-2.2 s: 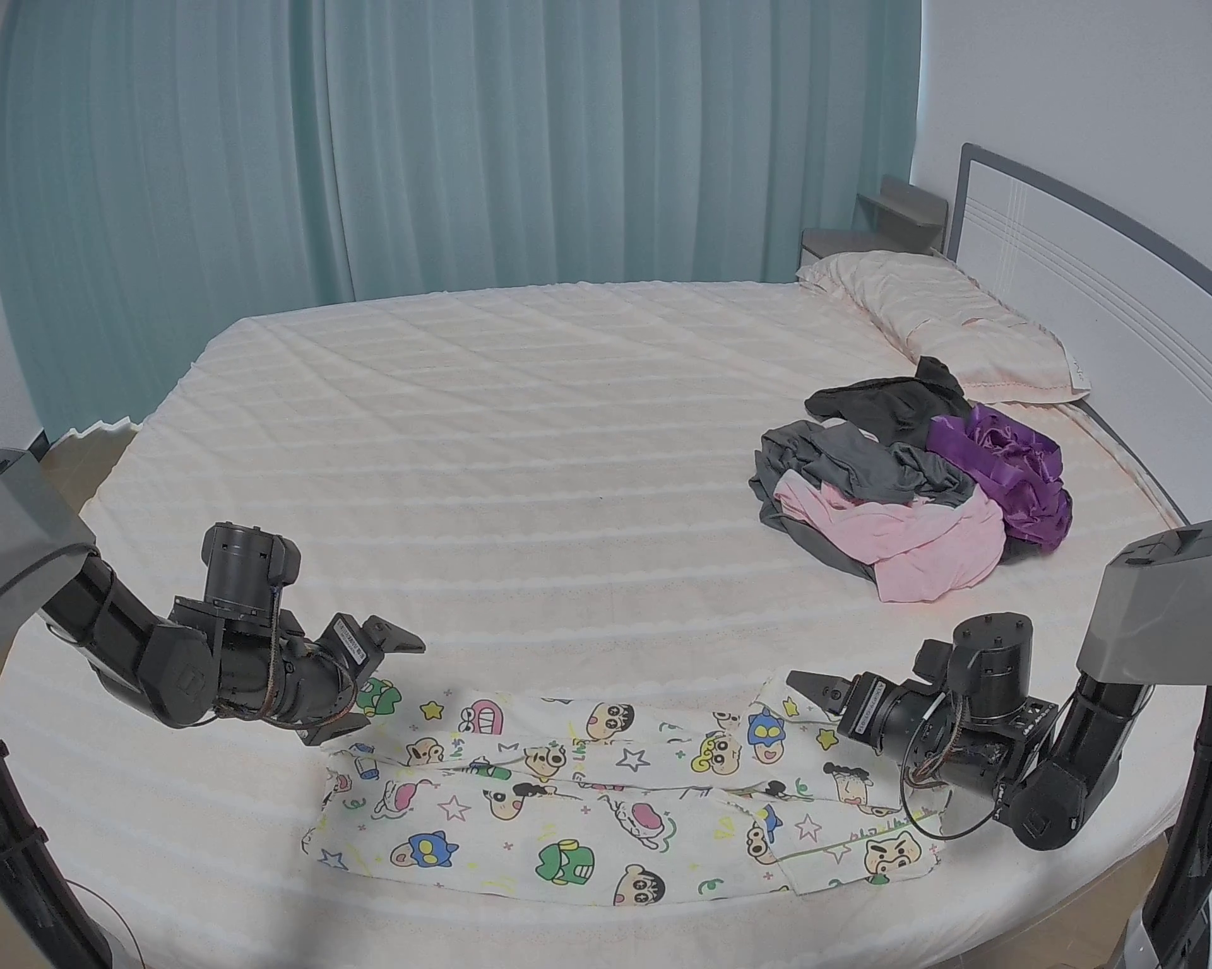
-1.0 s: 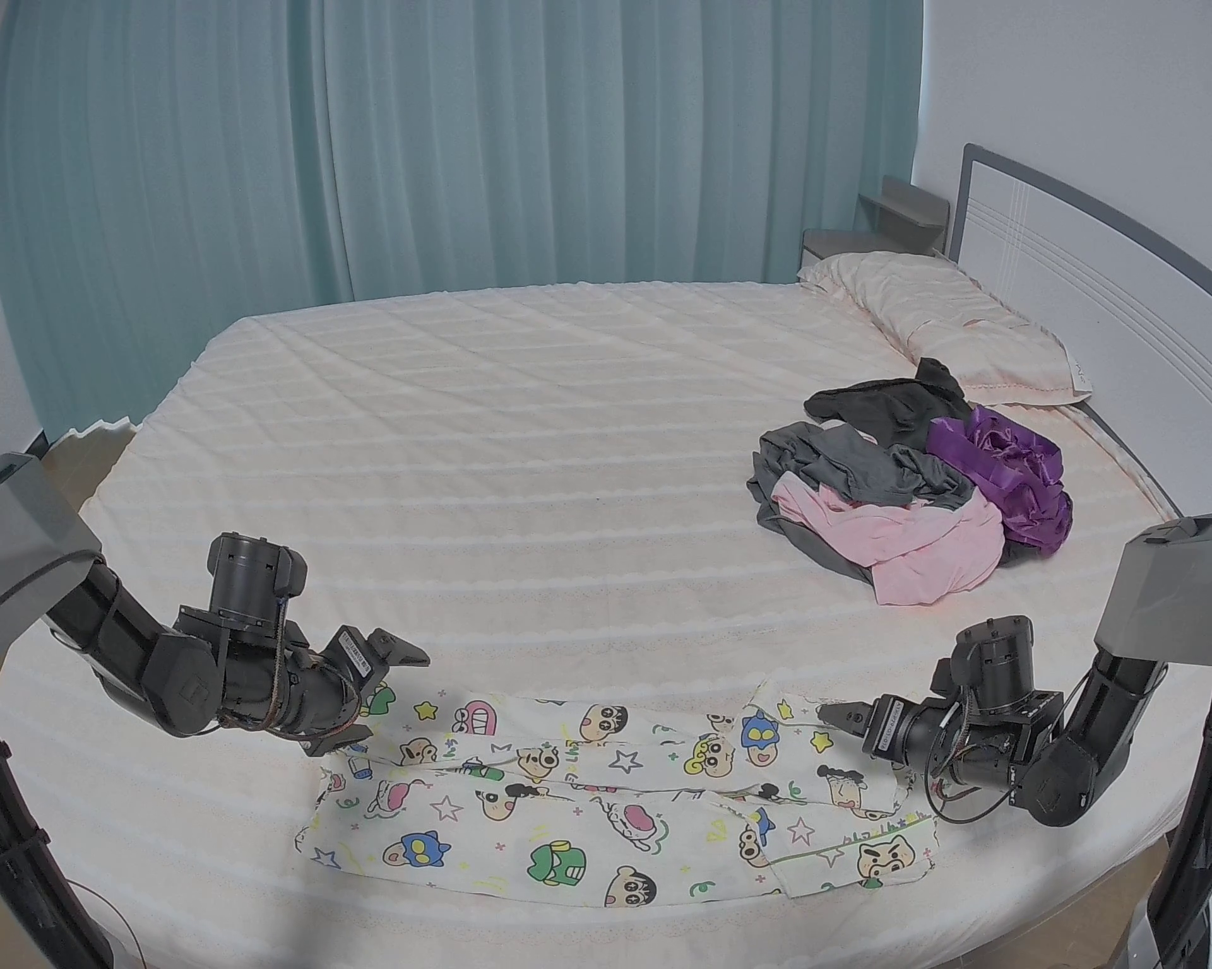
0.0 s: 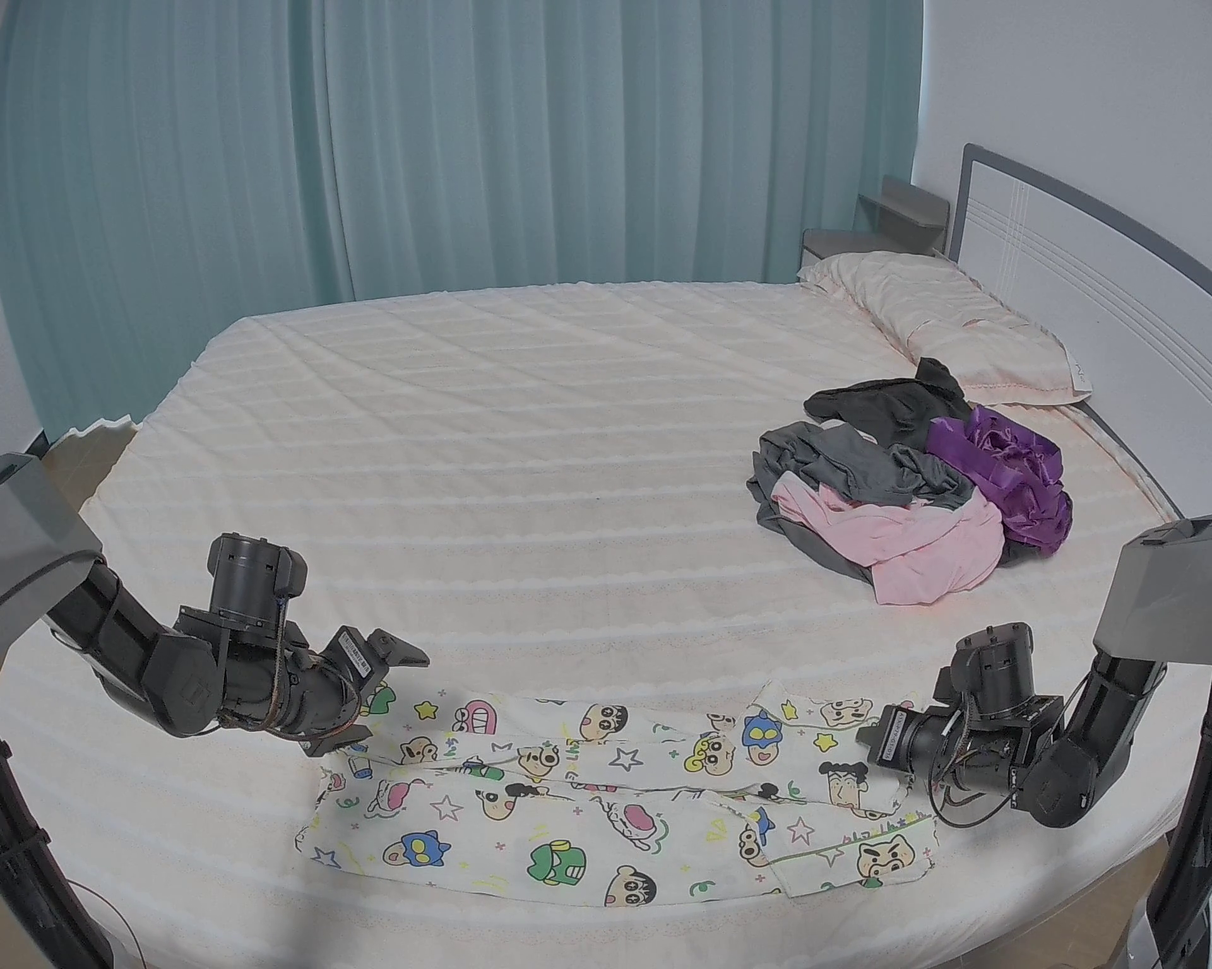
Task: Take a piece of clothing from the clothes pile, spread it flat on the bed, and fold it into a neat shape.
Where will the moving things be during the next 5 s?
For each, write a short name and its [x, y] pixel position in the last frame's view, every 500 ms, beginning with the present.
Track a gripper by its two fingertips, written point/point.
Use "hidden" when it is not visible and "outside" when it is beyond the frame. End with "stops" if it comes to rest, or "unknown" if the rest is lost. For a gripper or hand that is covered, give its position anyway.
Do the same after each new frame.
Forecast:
white cartoon-print garment: [615, 795] [615, 795] [615, 765] [615, 754] [615, 751] [615, 751] [612, 751] [588, 748] [559, 745] [492, 736] [498, 737]
robot's left gripper: [369, 731]/[425, 662] [333, 722]/[397, 670] [317, 730]/[383, 685] [312, 709]/[382, 686] [334, 714]/[400, 699] [346, 712]/[399, 700] [363, 710]/[368, 709] [331, 696]/[336, 694] [277, 678]/[282, 677] [192, 641]/[196, 639] [273, 628]/[279, 626]
robot's right gripper: [861, 731]/[874, 735] [839, 706]/[908, 727] [838, 703]/[907, 725] [835, 704]/[904, 725] [831, 706]/[900, 726] [829, 706]/[898, 726] [829, 706]/[898, 727] [837, 691]/[905, 714] [853, 671]/[918, 698] [865, 658]/[928, 688] [866, 654]/[930, 684]

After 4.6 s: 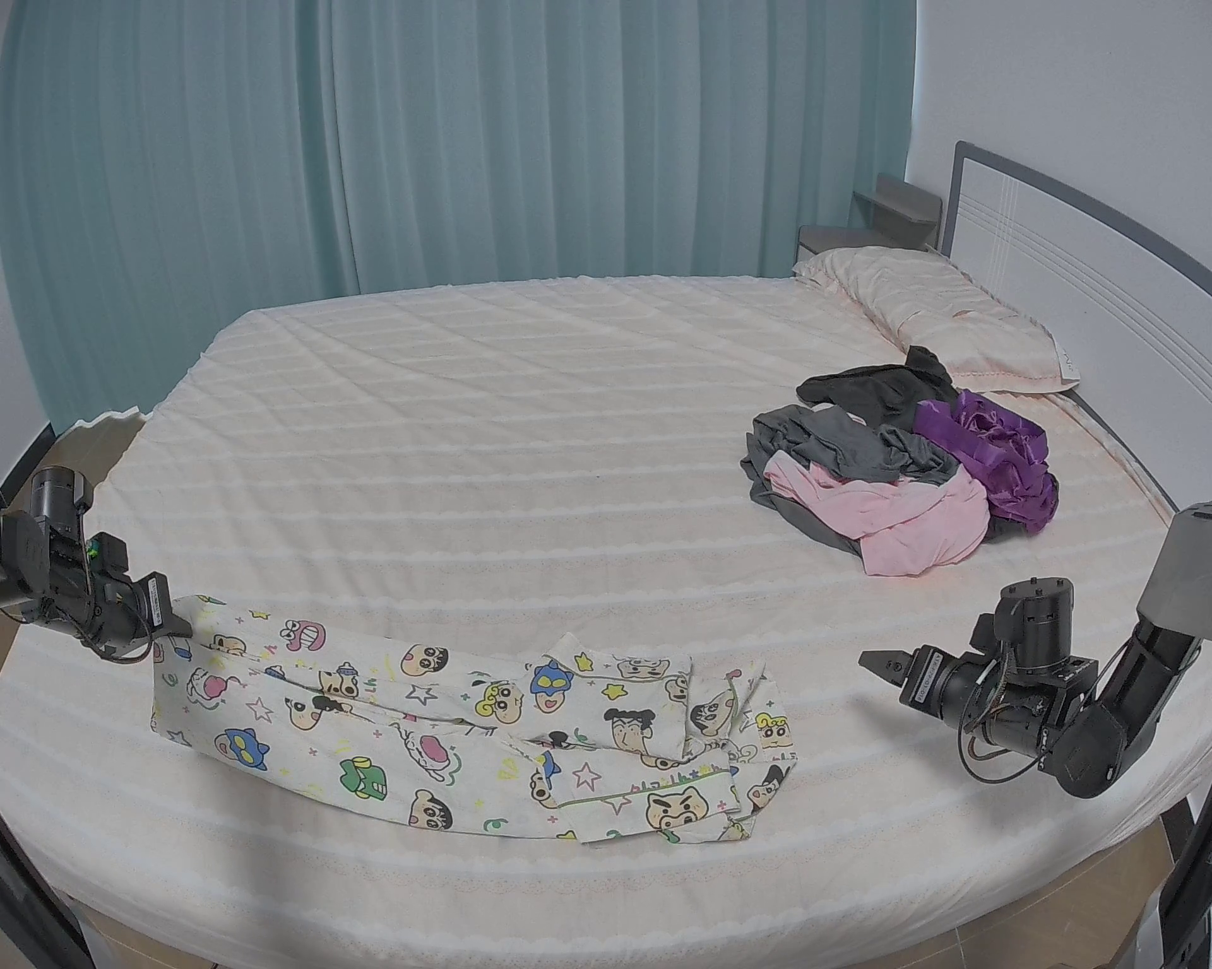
white cartoon-print garment: [477, 734] [504, 738] [568, 735] [595, 741] [606, 747] [606, 743] [606, 722] [621, 719] [640, 721] [655, 723] [655, 721]
robot's left gripper: [187, 634]/[192, 632] [306, 632]/[314, 630] [509, 626]/[519, 624] [646, 610]/[657, 608] [620, 629]/[744, 589] [520, 684]/[626, 629] [438, 754]/[512, 682] [404, 739]/[462, 655] [404, 739]/[461, 655] [405, 750]/[462, 668] [405, 752]/[463, 671]
robot's right gripper: [865, 657]/[929, 687] [867, 653]/[930, 683] [867, 652]/[931, 682] [866, 650]/[930, 680] [863, 651]/[928, 680] [859, 655]/[924, 683] [851, 661]/[917, 688] [846, 662]/[912, 691] [811, 624]/[869, 671] [717, 642]/[784, 686] [685, 617]/[751, 661]

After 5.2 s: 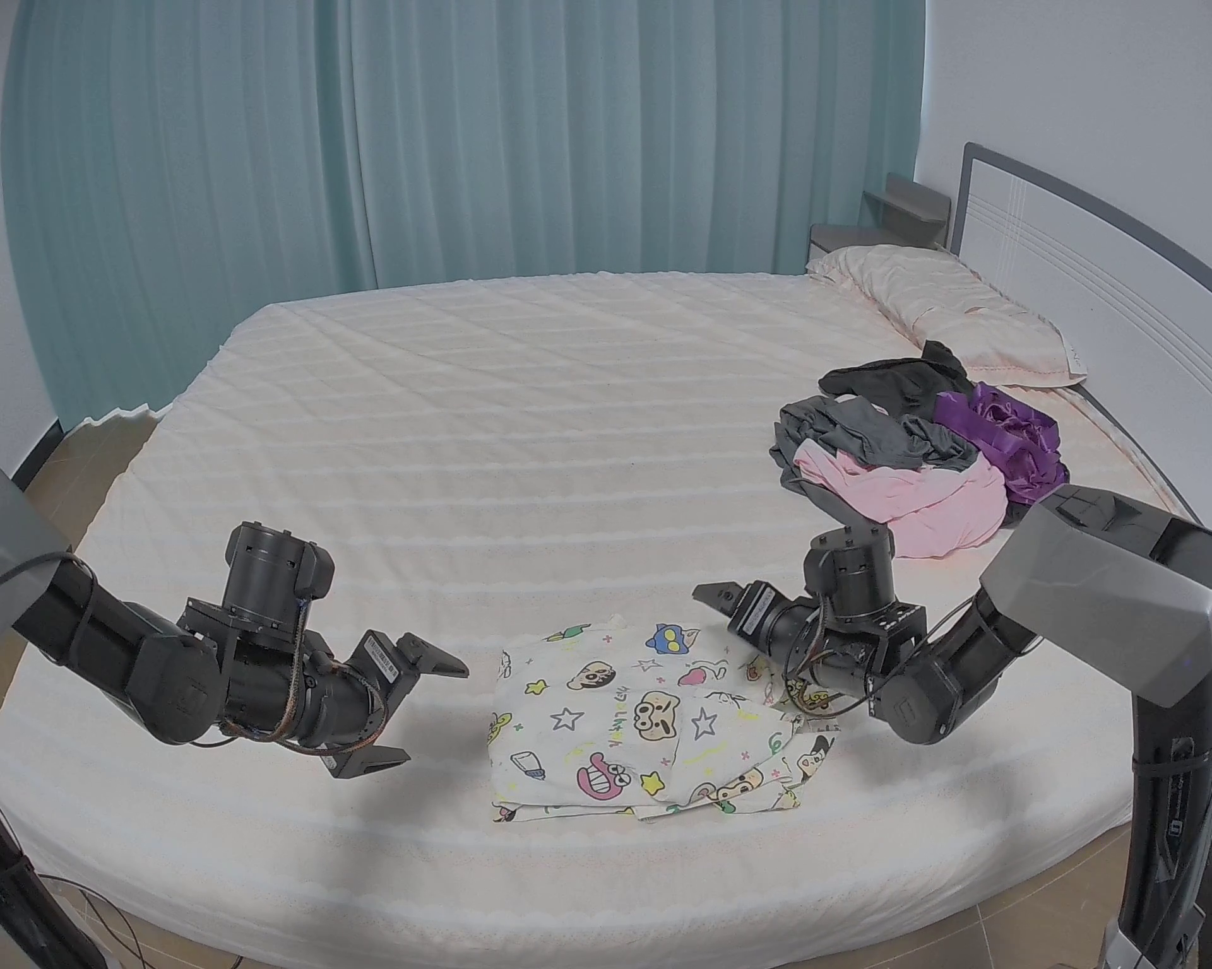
robot's right gripper: [706, 589]/[767, 636] [757, 568]/[812, 618] [759, 571]/[820, 614] [724, 615]/[791, 649] [769, 612]/[774, 614] [789, 601]/[793, 603] [781, 571]/[839, 611] [730, 639]/[806, 647] [692, 711]/[766, 684] [741, 707]/[745, 705] [795, 767]/[799, 765]

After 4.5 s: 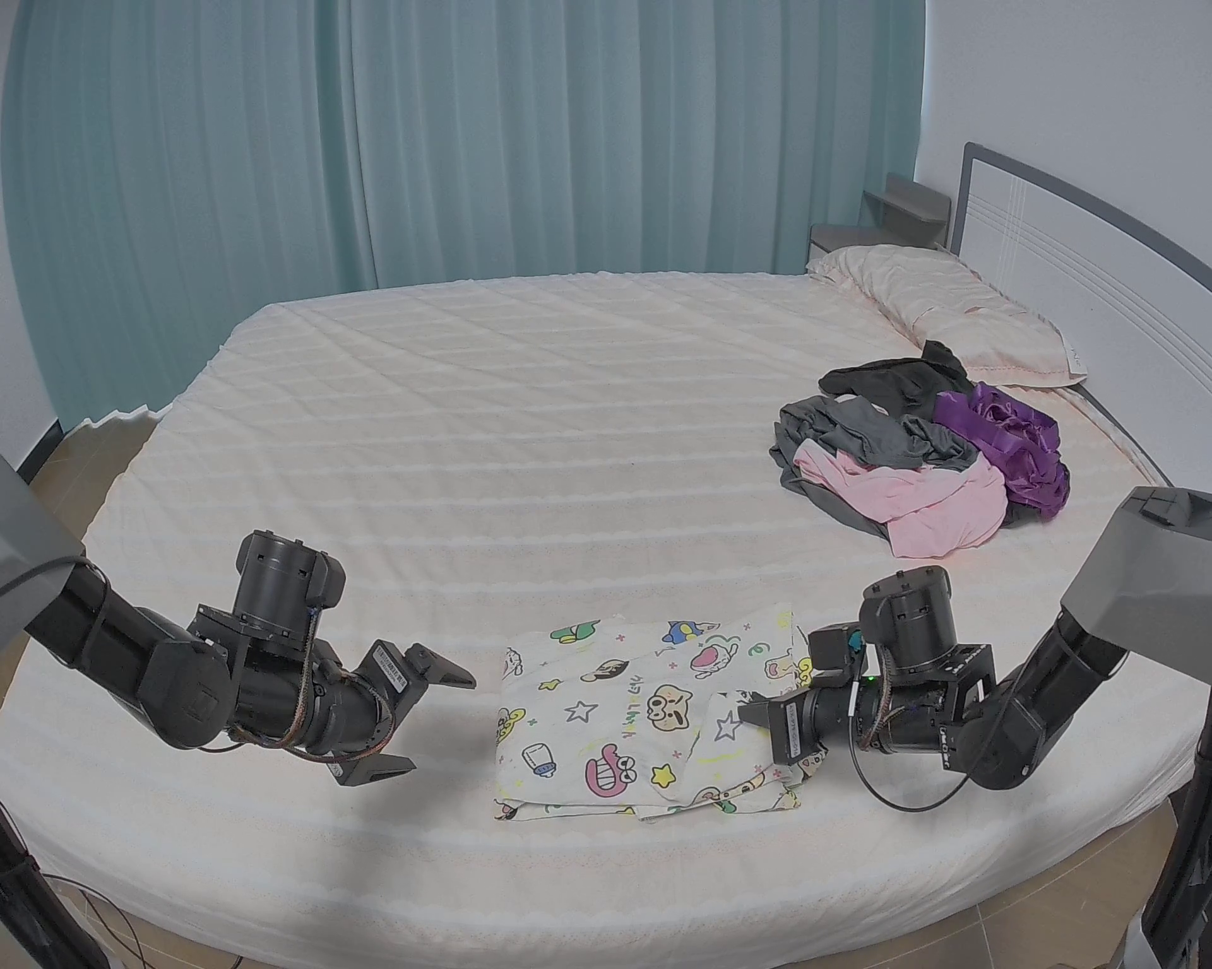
robot's right gripper: [744, 710]/[748, 708] [796, 767]/[800, 764] [782, 781]/[854, 747] [733, 783]/[809, 758] [774, 789]/[848, 774] [825, 778]/[896, 766] [780, 805]/[847, 802] [786, 805]/[796, 804] [809, 796]/[814, 796] [811, 801]/[849, 798] [791, 699]/[855, 708]

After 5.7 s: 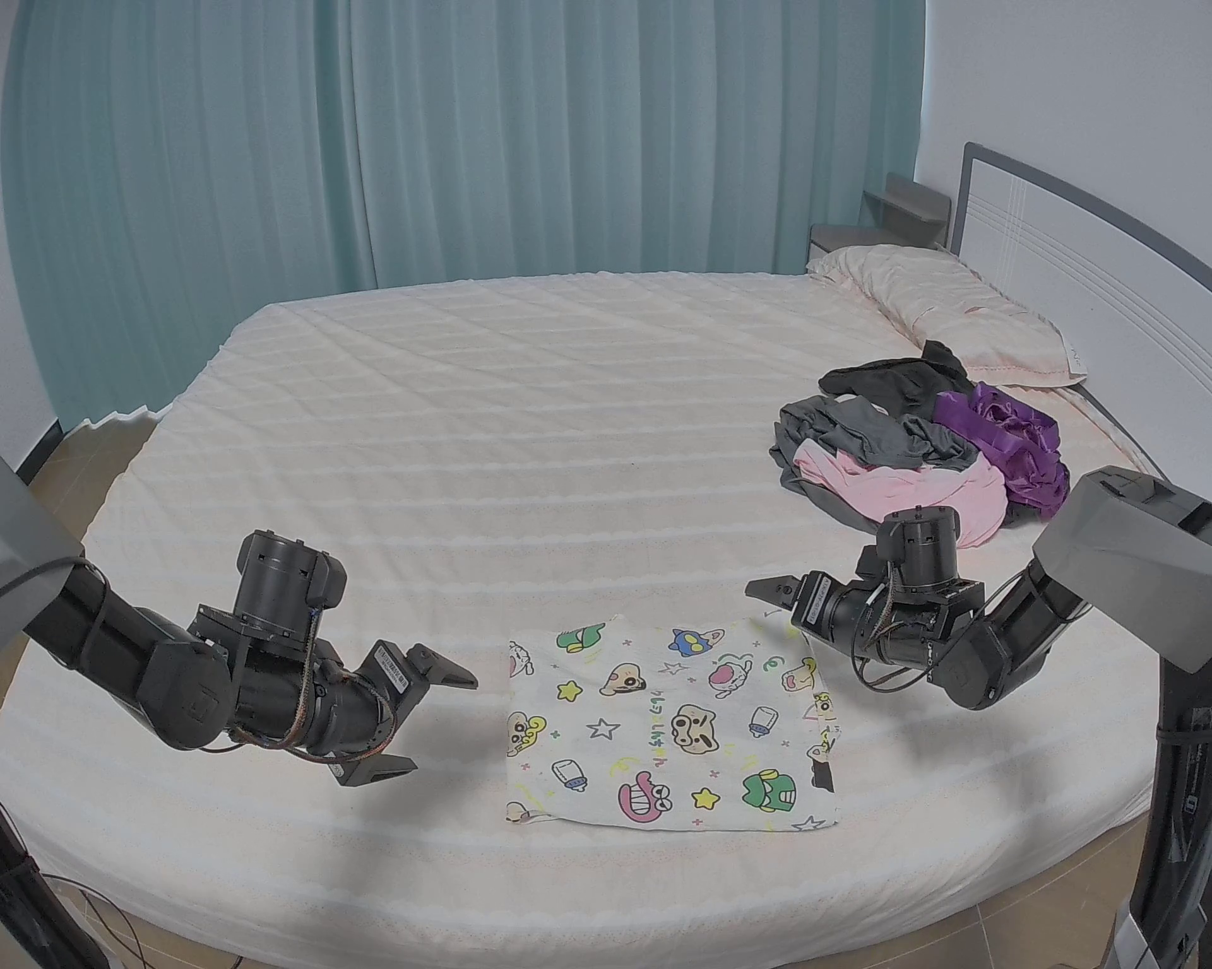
robot's left gripper: [413, 763]/[473, 684] [413, 763]/[473, 684] [414, 762]/[474, 684] [414, 763]/[474, 684] [414, 763]/[474, 684] [420, 756]/[480, 678] [456, 716]/[533, 671] [505, 720]/[580, 685] [527, 723]/[602, 690] [571, 714]/[578, 710] [579, 715]/[586, 711]
robot's right gripper: [752, 588]/[812, 623] [742, 595]/[792, 624] [780, 603]/[783, 605] [801, 603]/[804, 605] [810, 602]/[813, 604] [800, 584]/[853, 624] [799, 671]/[856, 697] [780, 694]/[836, 716] [751, 704]/[806, 725] [766, 714]/[769, 716] [768, 697]/[771, 700]

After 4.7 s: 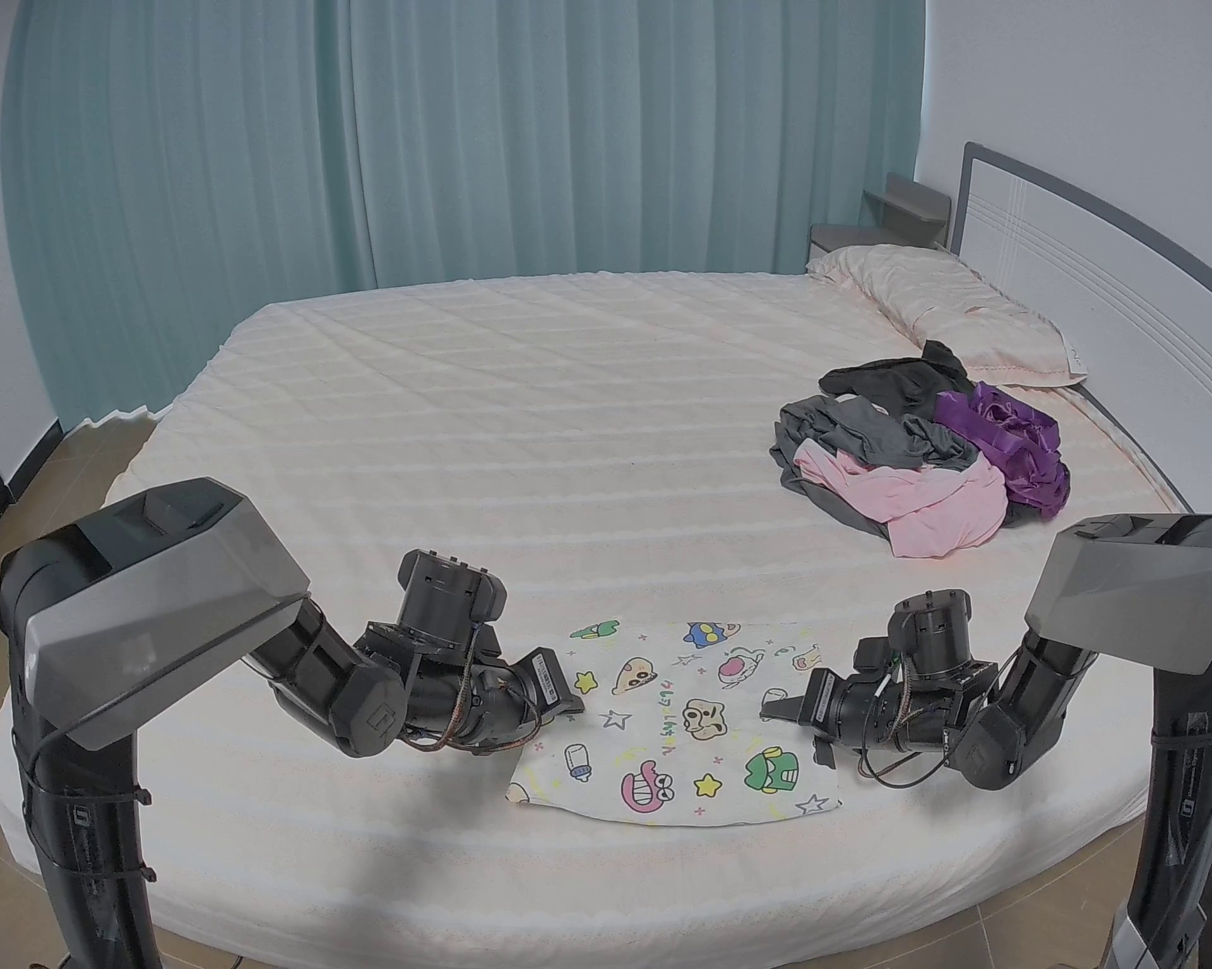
robot's left gripper: [572, 709]/[579, 705] [581, 713]/[589, 709] [583, 707]/[591, 702] [586, 704]/[593, 699] [581, 706]/[588, 702] [492, 738]/[570, 698] [448, 716]/[522, 671] [453, 692]/[520, 637] [480, 684]/[545, 617] [531, 681]/[593, 607] [537, 727]/[603, 664]
robot's right gripper: [767, 707]/[770, 709] [774, 688]/[777, 691] [784, 680]/[788, 683] [793, 675]/[796, 678] [794, 676]/[797, 678] [780, 683]/[828, 705] [807, 753]/[862, 752] [824, 790]/[827, 790] [840, 813]/[843, 812] [818, 796]/[873, 788] [833, 716]/[885, 723]

